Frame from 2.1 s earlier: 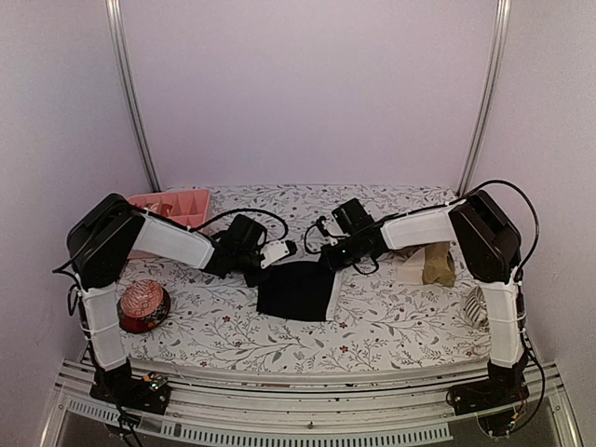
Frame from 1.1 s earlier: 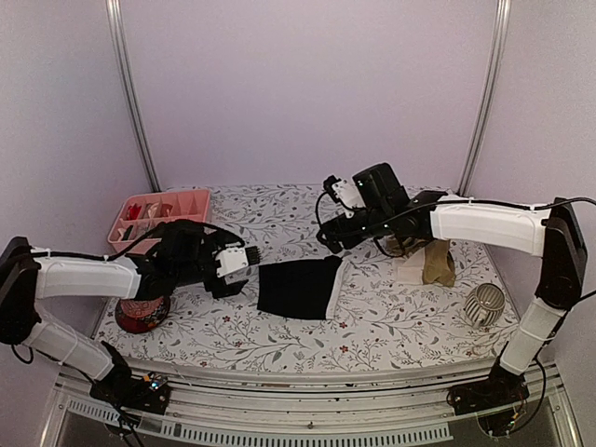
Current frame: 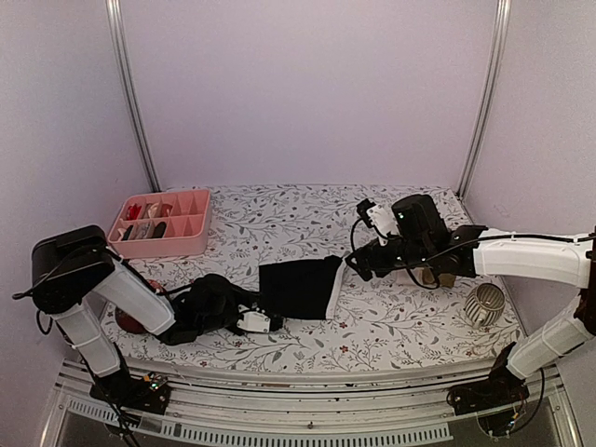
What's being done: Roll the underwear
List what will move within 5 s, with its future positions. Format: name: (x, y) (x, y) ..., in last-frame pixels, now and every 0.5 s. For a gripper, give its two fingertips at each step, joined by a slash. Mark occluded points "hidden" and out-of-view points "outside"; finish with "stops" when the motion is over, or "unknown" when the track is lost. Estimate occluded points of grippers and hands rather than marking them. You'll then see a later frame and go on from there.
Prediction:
black underwear with white waistband: (299, 289) (302, 288) (302, 286) (303, 286) (303, 286) (302, 287) (298, 297) (293, 305) stops
robot's left gripper: (262, 294)/(260, 309) (265, 302)/(265, 302) (271, 290)/(271, 291) (267, 296)/(267, 297) (267, 297)/(267, 298) (265, 296)/(265, 297) (258, 305)/(258, 306) (249, 308)/(242, 341) (250, 309)/(246, 349) (264, 307)/(264, 340) (266, 322)/(266, 323)
robot's right gripper: (346, 261)/(372, 244) (341, 287)/(363, 258) (318, 338)/(326, 294) (300, 333)/(308, 293) (289, 316)/(295, 284) (313, 303)/(315, 293) (312, 318)/(312, 318) (305, 327)/(305, 327) (303, 319)/(303, 318) (307, 318)/(307, 318) (307, 319)/(309, 313)

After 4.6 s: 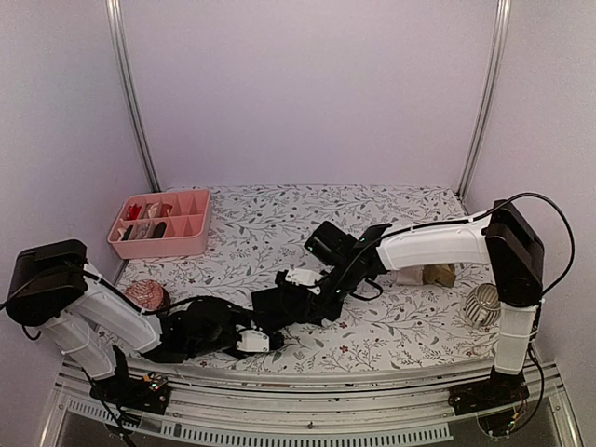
robot's left gripper: (265, 313)/(265, 335) (267, 319)/(267, 320) (265, 318)/(265, 319) (264, 321)/(264, 321) (260, 323)/(260, 324) (252, 311)/(252, 312) (254, 296)/(254, 298) (260, 289)/(259, 294) (258, 275)/(258, 298) (251, 251)/(255, 283) (258, 263)/(258, 286)
robot's right gripper: (307, 317)/(307, 317) (309, 322)/(313, 312) (315, 338)/(320, 320) (326, 336)/(331, 321) (320, 339)/(320, 338) (311, 322)/(311, 322) (315, 308)/(316, 307) (316, 303)/(318, 300) (320, 299)/(324, 289) (328, 282)/(338, 268) (319, 303)/(328, 292)

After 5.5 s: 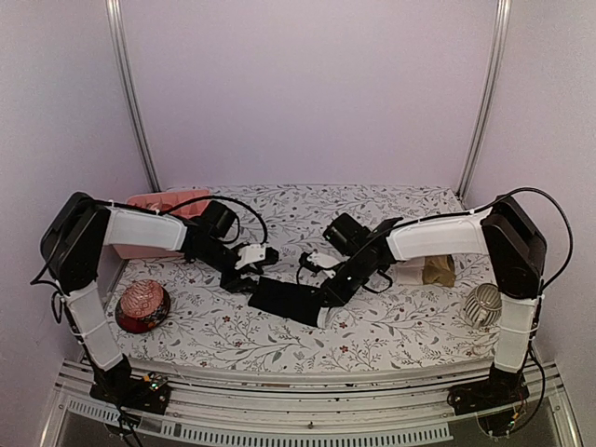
robot's left gripper: (262, 274)/(261, 292) (262, 282)/(262, 282) (262, 280)/(262, 280) (261, 272)/(262, 277) (266, 275)/(267, 285) (266, 264)/(269, 276) (266, 274)/(270, 285) (265, 271)/(269, 283) (261, 258)/(270, 282) (251, 234)/(266, 265) (251, 246)/(265, 277)
robot's right gripper: (321, 305)/(324, 302) (322, 299)/(322, 299) (326, 289)/(326, 288) (329, 289)/(329, 289) (324, 291)/(335, 279) (314, 285)/(321, 280) (296, 310)/(299, 309) (306, 310)/(306, 310) (307, 315)/(309, 315) (297, 280)/(301, 279) (311, 288)/(315, 287)

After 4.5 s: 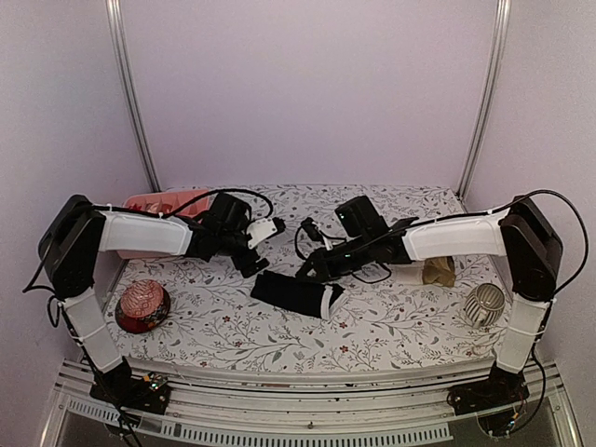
black underwear with white waistband: (295, 294) (294, 294) (300, 291) (301, 291) (302, 290) (307, 284) (315, 276) (304, 276) stops
robot's left gripper: (251, 233)/(266, 264) (251, 247)/(265, 277) (251, 235)/(266, 265) (240, 223)/(256, 255) (247, 265)/(256, 300) (255, 242)/(268, 274) (264, 229)/(278, 258) (249, 248)/(259, 282) (273, 281)/(270, 320) (301, 292)/(295, 331) (303, 291)/(301, 318)
robot's right gripper: (297, 278)/(301, 278) (312, 289)/(316, 288) (320, 288)/(327, 286) (323, 272)/(348, 263) (348, 276)/(378, 262) (352, 274)/(382, 258) (355, 287)/(383, 268) (325, 310)/(348, 283) (325, 308)/(344, 275) (340, 292)/(363, 258) (339, 289)/(363, 255)

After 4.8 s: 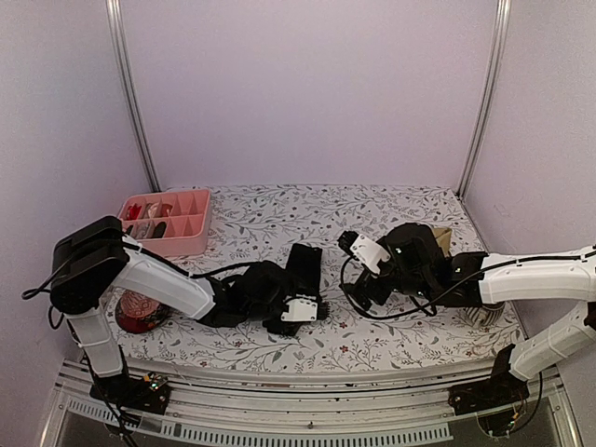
robot's left gripper: (303, 288)/(300, 321) (303, 303)/(302, 314) (298, 307)/(297, 310) (296, 306)/(295, 310) (295, 311)/(294, 315) (295, 310)/(294, 315) (294, 311)/(294, 316) (290, 295)/(284, 325) (263, 291)/(258, 331) (263, 275)/(264, 315) (282, 288)/(278, 326)
robot's right gripper: (340, 287)/(364, 253) (340, 302)/(360, 264) (340, 326)/(351, 279) (322, 362)/(318, 325) (310, 342)/(307, 308) (299, 330)/(297, 300) (299, 321)/(298, 306) (297, 320)/(297, 319) (299, 314)/(299, 314) stops

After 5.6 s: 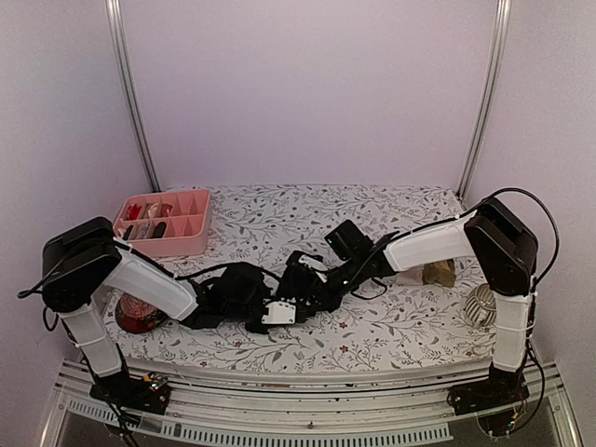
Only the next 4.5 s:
robot's left gripper: (287, 306)/(287, 314) (289, 314)/(289, 315) (288, 305)/(285, 323) (276, 297)/(273, 324) (293, 295)/(289, 318) (298, 292)/(295, 309) (298, 301)/(298, 302) (298, 305)/(298, 306) stops
robot's right gripper: (300, 310)/(300, 309) (301, 310)/(303, 308) (306, 309)/(306, 309) (307, 302)/(307, 302) (307, 302)/(307, 301) (307, 302)/(307, 302) (308, 300)/(308, 300) (313, 295)/(325, 288) (334, 317)/(349, 284) (315, 334)/(320, 301)

